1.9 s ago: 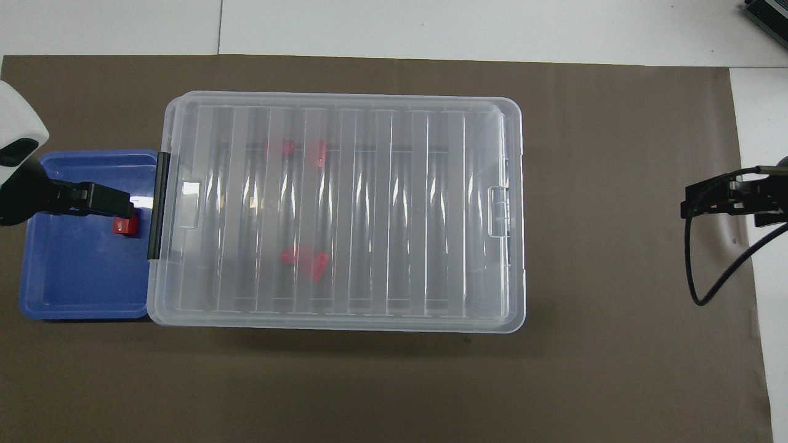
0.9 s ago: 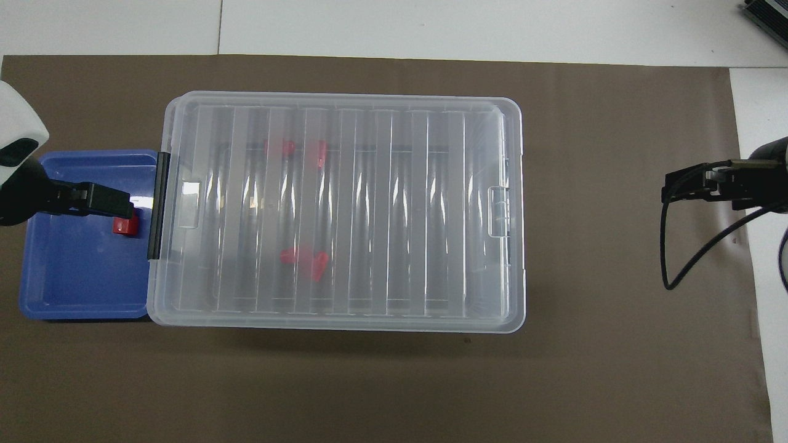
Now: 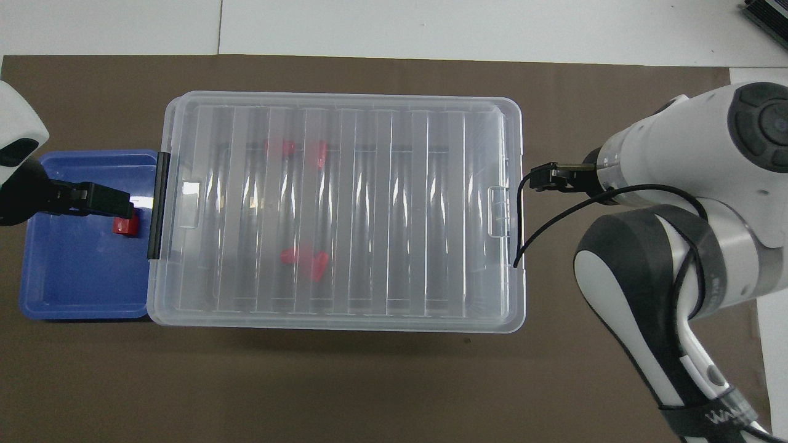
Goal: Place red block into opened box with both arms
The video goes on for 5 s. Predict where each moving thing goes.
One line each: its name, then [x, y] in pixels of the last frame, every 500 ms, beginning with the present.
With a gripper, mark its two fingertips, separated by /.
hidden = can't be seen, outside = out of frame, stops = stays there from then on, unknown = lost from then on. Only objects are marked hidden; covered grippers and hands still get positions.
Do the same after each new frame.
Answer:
clear ribbed plastic lid: [341, 212] [341, 212] [341, 212] [348, 212] [394, 212] [435, 212] [464, 213] [480, 213] [487, 213] stops
robot's left gripper: [125, 209]/[58, 206] [125, 209]/[58, 206] [125, 209]/[58, 206] [125, 209]/[58, 206] [125, 209]/[58, 206] [125, 209]/[58, 206] [125, 209]/[58, 206] [125, 209]/[58, 206] [125, 209]/[58, 206] [103, 205]/[34, 205] [95, 186]/[32, 191]
robot's right gripper: [596, 189]/[541, 185] [563, 194]/[511, 192] [559, 201]/[509, 199] [569, 201]/[519, 199] [606, 194]/[556, 195] [654, 193]/[603, 196] [681, 197]/[630, 200] [692, 198]/[642, 200] [701, 200]/[650, 201] stops

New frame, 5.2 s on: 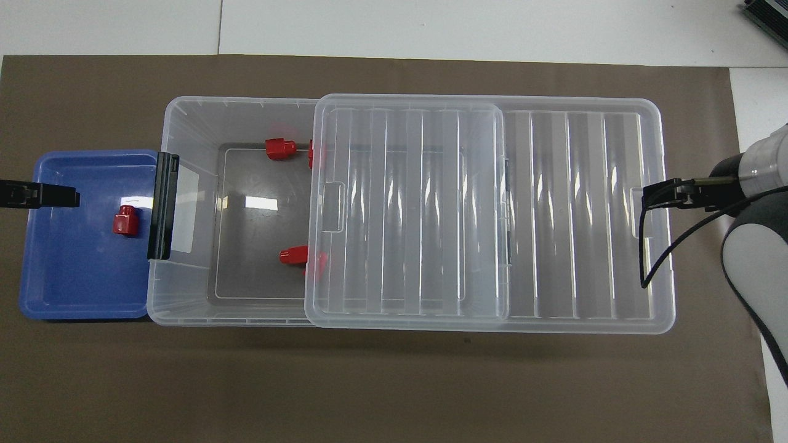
small red block: [126, 221] [126, 221] [126, 221] [126, 221] [121, 219] [111, 215] [82, 192] [190, 178] [223, 188] [246, 201] [254, 204]
robot's left gripper: [70, 198]/[9, 197] [107, 187]/[56, 186] [117, 201]/[70, 201] [136, 224]/[91, 224] [127, 223]/[107, 223] [122, 222]/[106, 222] [80, 190]/[59, 192] [200, 172]/[180, 179] [232, 185]/[215, 191] [254, 201]/[237, 204] [261, 205]/[245, 207]
robot's right gripper: [706, 204]/[647, 203] [744, 207]/[676, 204] [749, 197]/[679, 194] [748, 197]/[678, 194] [754, 201]/[683, 198] [754, 204]/[684, 200] stops

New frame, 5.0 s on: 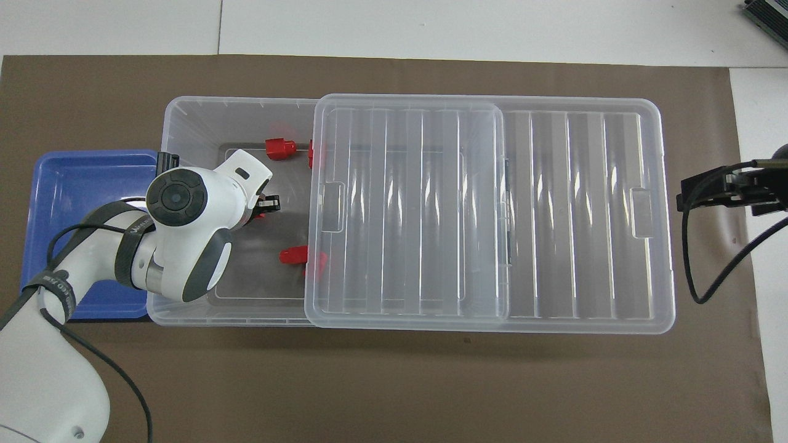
clear ribbed plastic lid: [490, 214] [490, 214] [490, 214] [490, 214] [490, 214] [490, 214] [490, 214] [483, 214] [444, 214] [396, 212] [366, 212]
robot's left gripper: [262, 205]/[246, 207] [263, 204]/[246, 206] [273, 202]/[230, 207] [261, 197]/[214, 204] [239, 195]/[187, 204] [162, 178]/[100, 183] [93, 183]/[28, 178] [87, 183]/[20, 178] [85, 194]/[19, 188] [79, 199]/[13, 195] [111, 207]/[45, 197]
robot's right gripper: [753, 207]/[683, 203] [758, 207]/[687, 203] [753, 207]/[690, 203] [717, 195]/[698, 193] [701, 185]/[701, 185] [685, 178]/[684, 178] [678, 178]/[677, 178] [667, 181]/[667, 181] [622, 192]/[622, 192] [577, 201]/[576, 201] [547, 214]/[546, 214]

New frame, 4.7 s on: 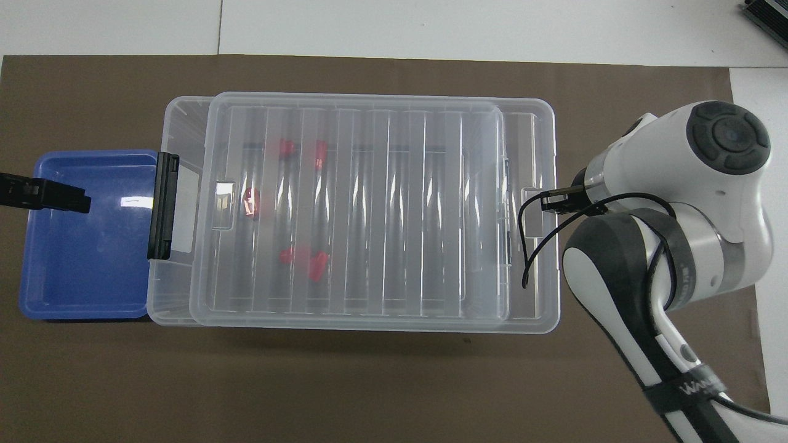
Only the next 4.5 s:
clear ribbed plastic lid: [378, 212] [358, 212] [345, 212] stops
robot's left gripper: [82, 203]/[15, 198] [111, 207]/[45, 197] [111, 207]/[45, 197] [110, 207]/[44, 197] [108, 204]/[41, 200] stops
robot's right gripper: [561, 207]/[561, 207] [542, 216]/[542, 216] [526, 221]/[525, 221] [528, 220]/[527, 220] [592, 201]/[575, 200] [680, 200]/[624, 192] [749, 199]/[686, 190] outside/[718, 192] [777, 204]/[707, 197] [773, 214]/[703, 207]

